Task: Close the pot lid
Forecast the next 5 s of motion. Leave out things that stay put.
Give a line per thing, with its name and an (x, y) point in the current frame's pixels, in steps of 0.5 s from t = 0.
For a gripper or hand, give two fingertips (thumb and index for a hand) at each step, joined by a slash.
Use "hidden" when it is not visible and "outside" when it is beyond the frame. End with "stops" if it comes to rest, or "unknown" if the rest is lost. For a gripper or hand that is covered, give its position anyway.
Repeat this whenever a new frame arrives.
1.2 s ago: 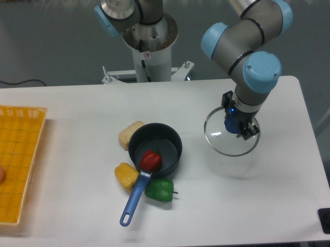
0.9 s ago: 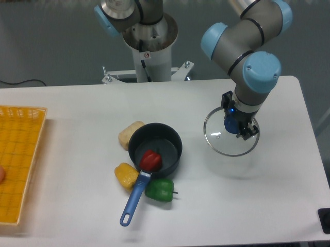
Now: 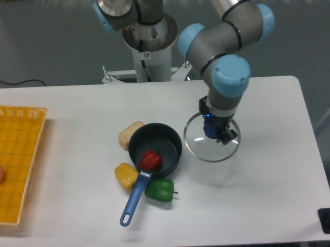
glass pot lid with blue knob: (212, 137) (190, 140) (176, 141) (169, 143) (161, 145) (158, 146) (155, 147) stops
gripper: (219, 138)/(209, 126) (196, 142)/(186, 130) (182, 142)/(172, 130) (171, 144)/(161, 132) (166, 145)/(156, 134) (162, 147)/(153, 136) (160, 147)/(150, 136) stops

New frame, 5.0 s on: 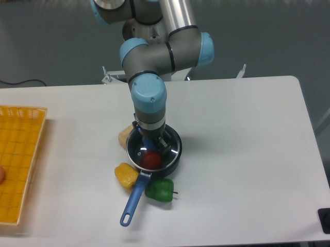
gripper: (157, 148)/(148, 137) (158, 148)/(149, 136) (160, 147)/(151, 136) (160, 147)/(151, 136) (160, 148)/(150, 137) (160, 149)/(150, 137) (160, 149)/(150, 137) (161, 150)/(149, 136) (162, 152)/(148, 135) (164, 153)/(147, 132) (172, 149)/(154, 129)

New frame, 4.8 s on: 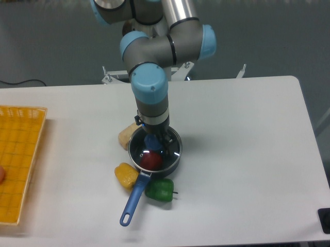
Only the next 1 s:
human hand: outside (106, 213)/(102, 208) (132, 155)/(127, 152)
gripper: (166, 151)/(148, 131) (182, 146)/(163, 127) (216, 134)/(197, 112)

